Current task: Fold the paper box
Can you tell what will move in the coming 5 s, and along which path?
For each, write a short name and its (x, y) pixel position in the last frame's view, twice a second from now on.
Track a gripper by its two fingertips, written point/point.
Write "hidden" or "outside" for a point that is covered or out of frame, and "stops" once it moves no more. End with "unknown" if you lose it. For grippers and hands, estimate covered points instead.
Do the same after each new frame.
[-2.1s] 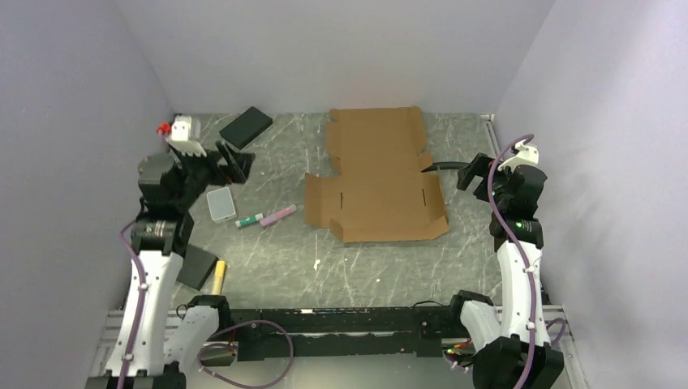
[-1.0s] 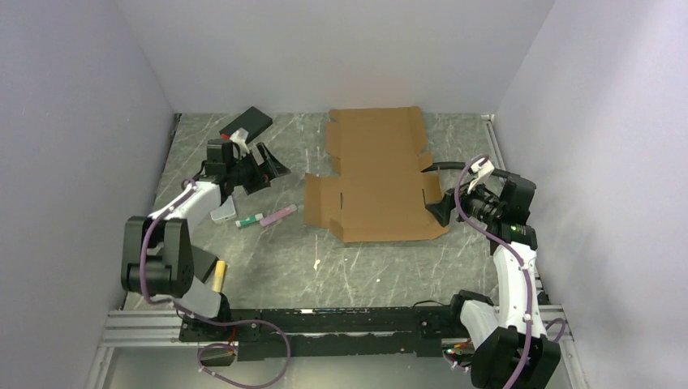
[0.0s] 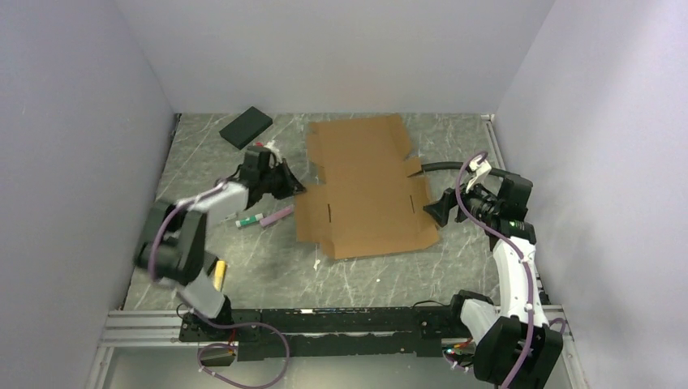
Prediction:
brown cardboard box blank: (365, 189) (345, 203) (359, 217) (362, 218) (365, 215) (383, 200) (411, 167) (412, 194) (409, 206) (408, 207) (410, 215)
robot's left gripper: (306, 190)/(306, 190) (295, 221)/(295, 221) (303, 235)/(303, 235) (305, 239)/(305, 239) (300, 237)/(305, 235) (273, 201)/(301, 202) (277, 181)/(306, 195) (296, 181)/(321, 204) (299, 188)/(323, 210) (295, 169)/(317, 190) (309, 162)/(321, 186)
robot's right gripper: (425, 206)/(446, 193) (420, 206)/(440, 198) (413, 216)/(434, 205) (419, 211)/(425, 207) (436, 189)/(436, 188) (447, 161)/(447, 161) (457, 118)/(457, 117) (455, 136)/(455, 136) (455, 145)/(456, 145) (462, 154)/(462, 153) (464, 165)/(465, 165)

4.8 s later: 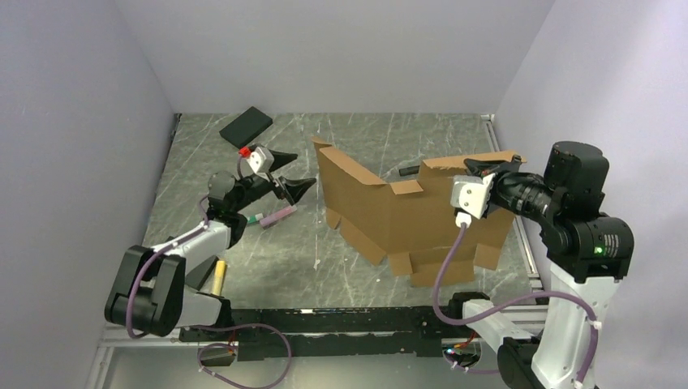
brown cardboard box blank: (411, 213) (409, 219) (405, 224) (384, 217) (364, 212) (355, 208) (355, 213) (355, 214) (354, 214) (353, 214) (356, 203)
robot's left gripper: (299, 157)/(316, 180) (314, 163)/(323, 184) (327, 181)/(327, 181) (292, 168)/(292, 168) (283, 192)/(283, 192) (278, 197)/(278, 197) stops
robot's right gripper: (464, 162)/(464, 161) (462, 165)/(463, 165) (460, 165)/(461, 165) (451, 147)/(451, 146) (434, 138)/(438, 132) (437, 147)/(468, 130) (431, 192)/(454, 183) (426, 200)/(441, 193) (429, 199)/(437, 195) (430, 200)/(434, 199) (437, 185)/(437, 185)

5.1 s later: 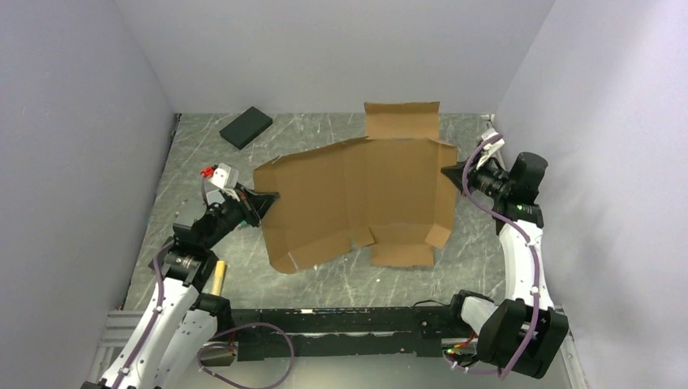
brown cardboard box blank: (360, 192) (362, 204) (358, 207) (351, 211) (346, 214) (347, 212) (350, 211) (351, 212) (353, 215) (347, 210) (345, 205)
robot's left gripper: (278, 194)/(278, 194) (280, 205)/(286, 208) (262, 178)/(282, 194) (301, 144)/(317, 155) (333, 126)/(344, 142) (351, 127)/(361, 147) (354, 130)/(363, 143) (367, 127)/(375, 141) (372, 135)/(372, 135) (358, 127)/(358, 127) (353, 131)/(353, 131)
robot's right gripper: (443, 169)/(443, 169) (437, 173)/(438, 173) (435, 175)/(436, 175) (431, 177)/(432, 177) (428, 178)/(428, 178) (426, 174)/(426, 174) (430, 168)/(430, 168) (429, 168)/(429, 168) (428, 167)/(428, 167) (421, 172)/(426, 168) (417, 173)/(417, 173)

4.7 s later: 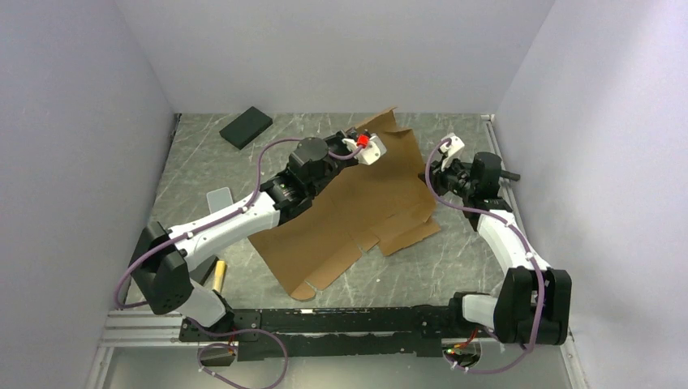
brown cardboard box blank: (346, 210) (344, 200) (354, 201) (363, 215) (374, 226) (383, 217) (382, 224) (385, 231) stops
robot's left gripper: (355, 129)/(355, 129) (347, 128)/(347, 128) (333, 135)/(333, 135) (307, 161)/(307, 161) (306, 185)/(306, 185) (311, 180)/(311, 180) (306, 196)/(306, 196) (295, 201)/(305, 206) (290, 202)/(314, 215) (310, 197)/(315, 200) (315, 203)/(315, 203)
robot's right gripper: (419, 174)/(424, 171) (417, 164)/(417, 163) (416, 147)/(416, 147) (400, 148)/(401, 147) (401, 160)/(401, 159) (398, 152)/(398, 152) (392, 172)/(392, 172) (391, 180)/(391, 179) stops

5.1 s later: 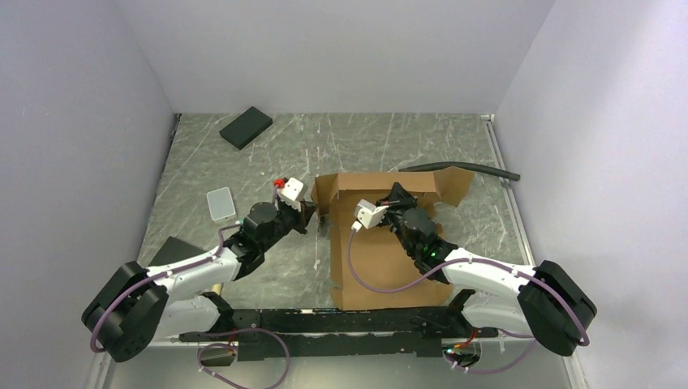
robot's left gripper: (317, 205)/(317, 205) (327, 204)/(327, 204) (332, 205)/(332, 205) (335, 204)/(335, 204) (347, 201)/(347, 201) (354, 196)/(354, 196) (355, 189)/(366, 193) (353, 192)/(364, 196) (334, 202)/(348, 210) (287, 184)/(311, 192) (318, 175)/(334, 188)

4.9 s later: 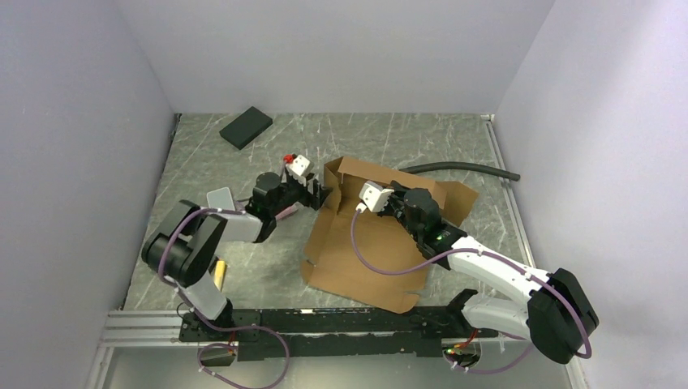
brown cardboard box blank: (380, 232) (378, 232) (377, 231) (377, 231) (375, 230) (370, 227) stops
robot's left gripper: (315, 176)/(332, 189) (332, 180)/(341, 189) (330, 180)/(344, 192) (325, 174)/(342, 188) (327, 173)/(344, 185) (321, 172)/(340, 183) (332, 172)/(337, 175) (332, 160)/(341, 166) (336, 165)/(336, 165) (329, 176)/(336, 180) (332, 177)/(332, 177)
robot's right gripper: (391, 183)/(391, 182) (390, 182)/(390, 182) (389, 182)/(389, 182) (389, 182)/(389, 181) (387, 181)/(387, 181) (382, 181)/(383, 181) (379, 180)/(379, 180) stops

